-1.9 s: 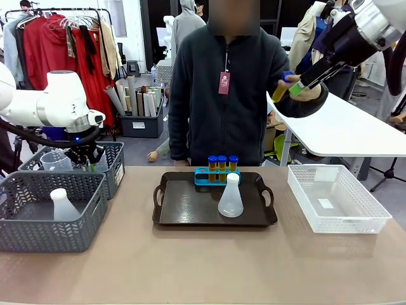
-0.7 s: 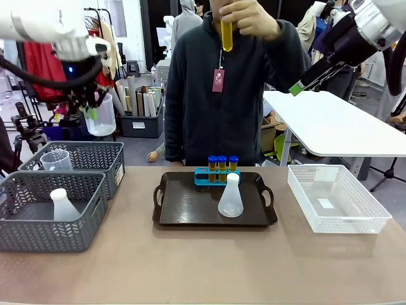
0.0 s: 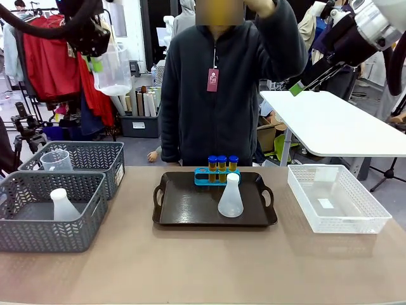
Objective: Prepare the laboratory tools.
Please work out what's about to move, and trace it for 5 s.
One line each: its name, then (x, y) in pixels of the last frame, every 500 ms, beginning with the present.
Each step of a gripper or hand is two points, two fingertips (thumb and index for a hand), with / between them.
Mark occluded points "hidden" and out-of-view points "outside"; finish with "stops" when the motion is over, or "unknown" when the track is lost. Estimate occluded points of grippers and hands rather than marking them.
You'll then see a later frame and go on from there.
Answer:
clear plastic measuring cup with handle: (112, 70) (116, 65) (120, 72) (136, 96) (142, 117) (150, 132) (145, 131) (138, 125) (143, 127) (151, 132) (160, 137)
blue-capped test tube of yellow liquid: (219, 8) (216, 3) hidden (214, 15) (206, 71) (203, 129) (202, 162) (202, 169) stops
hand on the left: (179, 170)/(174, 176) (179, 170)/(174, 176) (179, 170)/(173, 176) (180, 169)/(175, 176) (182, 168)/(177, 174) (183, 167)/(178, 173) (186, 166)/(181, 172) (189, 165)/(184, 171) outside outside outside
hand on the right: (232, 2)/(225, 0) outside outside outside (208, 59)/(201, 54) (205, 118)/(198, 117) (205, 150)/(198, 151) (217, 145)/(210, 145) outside outside outside
robot's left gripper: (98, 71)/(94, 70) (99, 65)/(95, 65) (102, 71)/(99, 70) (121, 97)/(118, 96) (129, 121)/(127, 119) (140, 139)/(138, 137) (130, 130)/(127, 129) (122, 124)/(119, 123) (123, 125)/(120, 124) (124, 125)/(121, 124) (148, 137)/(145, 135)

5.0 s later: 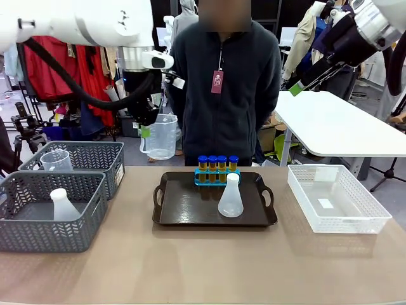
clear plastic measuring cup with handle: (160, 137) (175, 149) (183, 162) (186, 168) (188, 170) (190, 175) (192, 181) (192, 183) stops
robot's left gripper: (148, 137)/(145, 135) (160, 148)/(158, 146) (171, 164)/(169, 162) (173, 171)/(172, 169) (174, 172)/(173, 169) (178, 179)/(177, 177) (179, 183)/(178, 181) (179, 185)/(178, 183) (181, 187)/(177, 181) (182, 188)/(173, 175) (182, 186)/(172, 172)

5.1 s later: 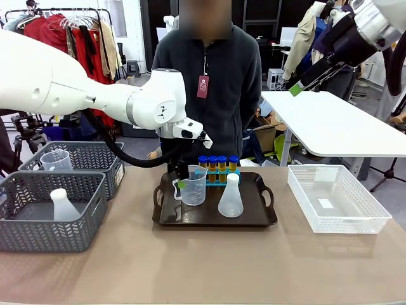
hand on the left: outside outside outside outside outside outside outside (183, 153)/(180, 156) (182, 154)/(179, 157) (178, 154)/(173, 159) (156, 158)/(157, 163)
hand on the right: outside outside outside outside outside outside (251, 159)/(255, 164) (251, 162)/(256, 167) (254, 164)/(260, 170) (270, 165)/(276, 170) (284, 159)/(282, 167)
robot's left gripper: (182, 186)/(172, 173) (182, 187)/(173, 173) (182, 185)/(174, 172) (180, 158)/(173, 147) (178, 129)/(173, 119) (177, 112)/(172, 101) (172, 95)/(168, 86) (161, 91)/(157, 83) (153, 90)/(147, 81) stops

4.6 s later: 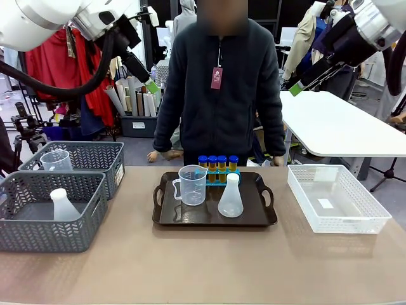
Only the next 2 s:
hand on the left: (178, 154)/(171, 159) (151, 158)/(154, 164) (137, 158)/(146, 165) (142, 155)/(149, 163) (143, 157)/(146, 164)
hand on the right: (274, 165)/(280, 170) (286, 157)/(282, 166) (296, 149)/(283, 161) (299, 144)/(281, 157) (298, 144)/(280, 158)

